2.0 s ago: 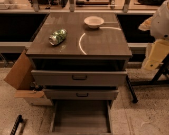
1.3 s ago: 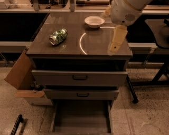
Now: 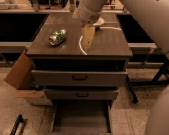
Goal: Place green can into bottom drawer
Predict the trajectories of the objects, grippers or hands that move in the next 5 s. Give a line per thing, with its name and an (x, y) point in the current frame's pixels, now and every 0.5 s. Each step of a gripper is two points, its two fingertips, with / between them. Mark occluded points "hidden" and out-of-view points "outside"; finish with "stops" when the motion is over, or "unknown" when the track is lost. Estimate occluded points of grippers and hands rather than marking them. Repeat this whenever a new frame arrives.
green can: (58, 37) (58, 37) (58, 37) (58, 37) (58, 37) (58, 37) (60, 38) (62, 39) (63, 39) (68, 40) (72, 49)
robot gripper: (73, 17)/(87, 49) (67, 17)/(83, 46) (62, 19)/(79, 45) (57, 21)/(75, 45) (52, 23)/(72, 46) (50, 26)/(70, 47) (53, 32)/(67, 47) (57, 36)/(65, 45) (58, 36)/(65, 45) (63, 38)/(69, 46) (68, 46)/(72, 56)

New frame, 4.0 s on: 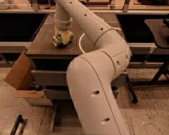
green can: (63, 39) (68, 40) (72, 49) (74, 60) (74, 69) (74, 77) (74, 90) (73, 101) (70, 107) (70, 108) (72, 112)
robot gripper: (58, 36)/(65, 45) (63, 38)/(69, 46) (68, 46)/(72, 56) (70, 58)/(73, 68) (71, 66)/(73, 76) (71, 75)/(73, 84) (71, 88)/(72, 97) (70, 99)/(70, 108) (67, 106)/(66, 113) (68, 107)/(67, 115) (70, 111)/(68, 119)

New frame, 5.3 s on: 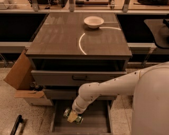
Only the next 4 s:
green can: (73, 116) (75, 119) (76, 121) (76, 121) (78, 120) (79, 120) (79, 119) (77, 119) (72, 120)
robot gripper: (72, 115)/(69, 122) (74, 117)/(71, 124) (75, 119)/(72, 125) (75, 119)/(73, 125) (78, 118)/(75, 124) (78, 118)/(75, 124) (78, 117)/(76, 123) (78, 116)/(75, 123) (77, 113)/(74, 127)

